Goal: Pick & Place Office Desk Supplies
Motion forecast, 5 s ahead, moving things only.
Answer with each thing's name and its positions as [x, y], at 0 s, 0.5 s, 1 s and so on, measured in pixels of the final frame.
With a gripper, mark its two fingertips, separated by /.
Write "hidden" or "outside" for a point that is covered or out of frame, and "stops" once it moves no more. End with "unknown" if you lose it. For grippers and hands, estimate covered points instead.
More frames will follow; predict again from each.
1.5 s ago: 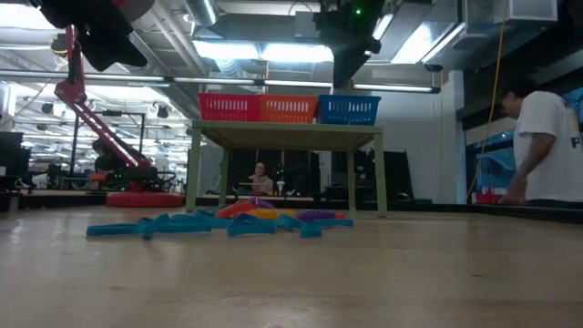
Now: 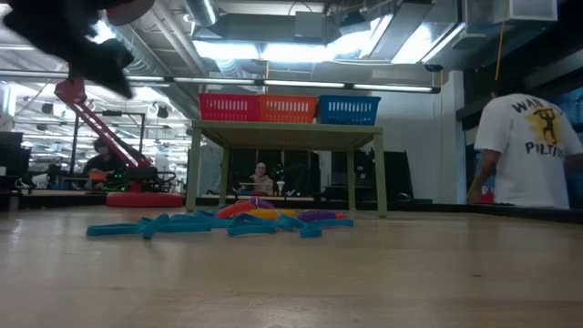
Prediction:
purple spiral hair tie: [316, 217] [316, 217] [316, 217] [316, 217] [319, 218] [321, 219] [317, 211] [305, 160] [295, 97] [272, 75] [248, 53]
blue rubber band: [327, 223] [327, 223] [327, 223] [327, 223] [327, 222] [326, 220] [321, 215] [291, 204] [239, 218] stops
robot's left gripper: [132, 92]/[106, 74] [147, 55]/[134, 28] [143, 42]/[128, 11] [148, 34]/[132, 1] [151, 29]/outside [152, 26]/outside [151, 26]/outside [152, 26]/outside [152, 26]/outside [131, 44]/[113, 9] [130, 50]/[117, 19]
robot's right gripper: outside [315, 79]/[348, 92] [312, 163]/[351, 164] [318, 182]/[338, 182] [314, 212]/[341, 211] [324, 228]/[346, 226] [323, 223]/[332, 223] [313, 153]/[314, 153] [297, 87]/[298, 87] [273, 14]/[273, 14] [251, 39]/[251, 39]

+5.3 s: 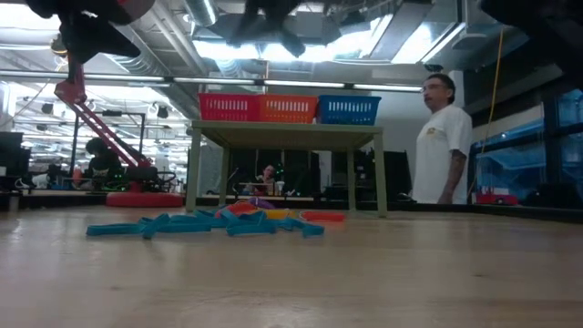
purple spiral hair tie: [234, 40] [237, 53] [240, 66] [240, 68] hidden hidden hidden hidden hidden hidden hidden
robot's left gripper: [136, 50]/[126, 19] [141, 46]/[134, 15] [143, 41]/[136, 9] [143, 41]/[137, 9] [144, 37]/[138, 3] [143, 38]/[134, 4] [134, 45]/[122, 12] [125, 33]/outside [129, 21]/outside [128, 18]/outside [124, 16]/outside
robot's right gripper: [232, 45]/[232, 45] [242, 72]/[242, 73] [241, 71]/[241, 71] [241, 71]/[243, 73] [245, 74]/[251, 80] [244, 19]/[250, 27] [239, 54]/[259, 67] [243, 148]/[272, 153] [252, 165]/[274, 166] [258, 191]/[280, 191] [263, 215]/[285, 214]

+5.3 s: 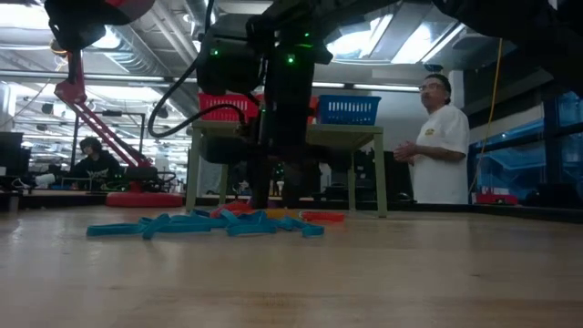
purple spiral hair tie: [263, 209] [265, 127] [267, 45] [256, 33] [243, 49] [245, 70] hidden hidden hidden hidden hidden
robot's left gripper: [124, 17]/outside [127, 18]/outside [130, 19]/outside [134, 20]/outside [138, 22]/outside [139, 22]/outside [140, 21]/outside [141, 19]/outside [131, 15]/outside outside outside
robot's right gripper: [262, 220]/[283, 219] [279, 197]/[281, 197] [269, 53]/[270, 53] [234, 18]/[235, 19] [239, 68]/[240, 68] [247, 87]/[247, 87] [241, 78]/[247, 83] [239, 64]/[246, 71] [247, 15]/[258, 25] [297, 128]/[321, 136] [296, 166]/[315, 171]

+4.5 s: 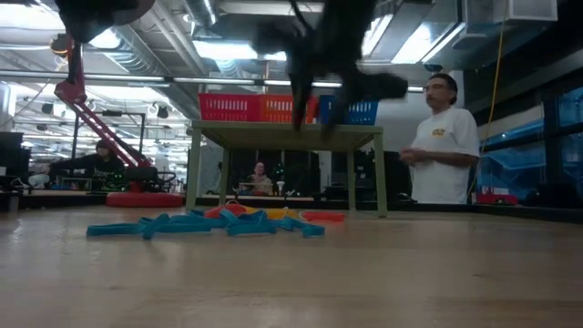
red spiral hair tie: [322, 216] [322, 216] [322, 216] [323, 216] [324, 217] [308, 183] [266, 97] [224, 12] hidden hidden hidden
robot's left gripper: outside outside outside outside outside outside [176, 2]/outside [179, 6]/outside [181, 6]/outside [182, 3]/outside [183, 1]/outside
robot's right gripper: [297, 128]/[321, 136] [296, 166]/[315, 171] [304, 202]/[319, 201] [302, 207]/[317, 207] [313, 221]/[326, 220] [307, 203]/[308, 203] outside outside [238, 77]/[239, 77] [237, 74]/[240, 78] [241, 52]/[247, 60]

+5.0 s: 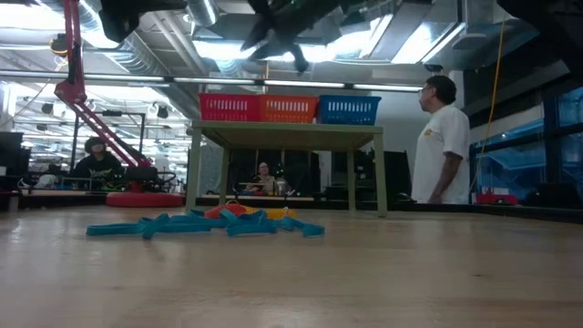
yellow spiral hair tie: [276, 214] [276, 214] [276, 214] [276, 214] [276, 214] [276, 214] [278, 215] [211, 98] [232, 74] [243, 74] [240, 94]
robot's left gripper: [183, 1]/outside outside outside outside outside outside outside outside outside outside outside
robot's right gripper: [241, 52]/[247, 60] [254, 50]/[267, 61] [251, 129]/[266, 139] [270, 165]/[289, 174] [286, 206]/[306, 211] [275, 217]/[296, 223] [288, 225]/[297, 227] [232, 107]/[232, 107] [232, 23]/[232, 23] [258, 73]/[258, 73] [247, 92]/[247, 92]

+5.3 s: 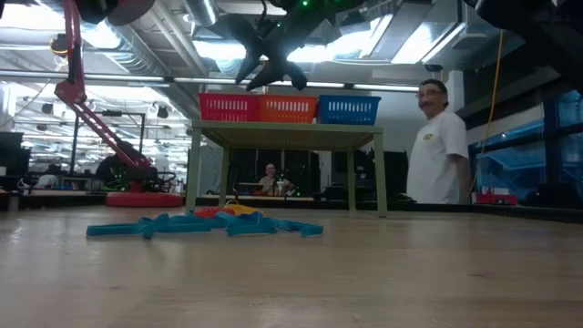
red spiral hair tie: [214, 213] [214, 213] [214, 213] [214, 213] [215, 213] [216, 213] [218, 213] [218, 214] [218, 214] [227, 157] [237, 101]
robot's left gripper: outside outside [127, 94]/[101, 74] [184, 173]/[154, 176] [217, 208]/[200, 216] [214, 212]/[208, 215] [212, 213]/[204, 216] [204, 237]/[197, 241] [206, 222]/[205, 223] [229, 125]/[229, 125] [248, 25]/[248, 25]
robot's right gripper: [238, 83]/[247, 89] [232, 43]/[246, 56] outside outside outside stops

